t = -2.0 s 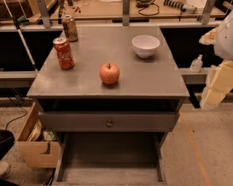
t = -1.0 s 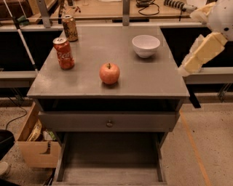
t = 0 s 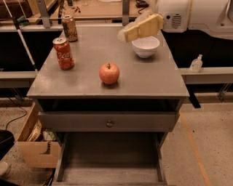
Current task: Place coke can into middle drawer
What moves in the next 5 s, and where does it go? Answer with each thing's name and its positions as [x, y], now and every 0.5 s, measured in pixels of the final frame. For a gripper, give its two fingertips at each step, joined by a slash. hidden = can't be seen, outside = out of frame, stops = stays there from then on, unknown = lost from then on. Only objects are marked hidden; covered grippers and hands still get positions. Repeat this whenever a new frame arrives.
red coke can: [64, 54] [64, 54] [64, 54] [64, 54] [64, 54] [64, 54] [64, 54] [64, 53] [64, 53] [63, 51] [63, 46]
red apple: [109, 74] [109, 74] [109, 74] [109, 74] [109, 74] [109, 74] [109, 74] [106, 77] stops
robot gripper: [119, 37]/[139, 0] [110, 35]/[132, 0] [91, 41]/[116, 6] [72, 48]/[100, 14] [63, 51]/[91, 20] [55, 54]/[82, 26] [50, 56]/[77, 32] [49, 51]/[67, 36] [50, 49]/[63, 39] [50, 47]/[62, 37] [49, 43]/[61, 32]

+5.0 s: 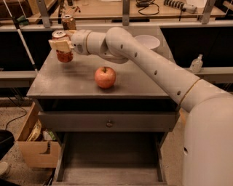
red coke can: [63, 46] [75, 29] [90, 31] [105, 50] [121, 88] [136, 126] [139, 140] [129, 137] [123, 143] [113, 152] [100, 159]
robot gripper: [49, 43]/[61, 32] [61, 26]/[75, 13] [74, 27]/[92, 12] [90, 47]/[108, 30] [106, 87]/[121, 69] [122, 127]/[134, 108] [127, 141]/[138, 125] [118, 138]/[128, 123] [112, 145]/[122, 130] [103, 155]/[111, 140] [91, 165]/[96, 148]

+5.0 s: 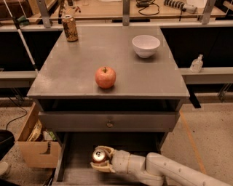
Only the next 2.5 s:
red coke can: [100, 159] [92, 159] [87, 160] [84, 161] stops
robot gripper: [91, 165]/[96, 148] [84, 165]/[88, 149] [79, 166]/[82, 151] [76, 167]/[79, 152] [75, 167]/[79, 152] [75, 169]/[78, 152]

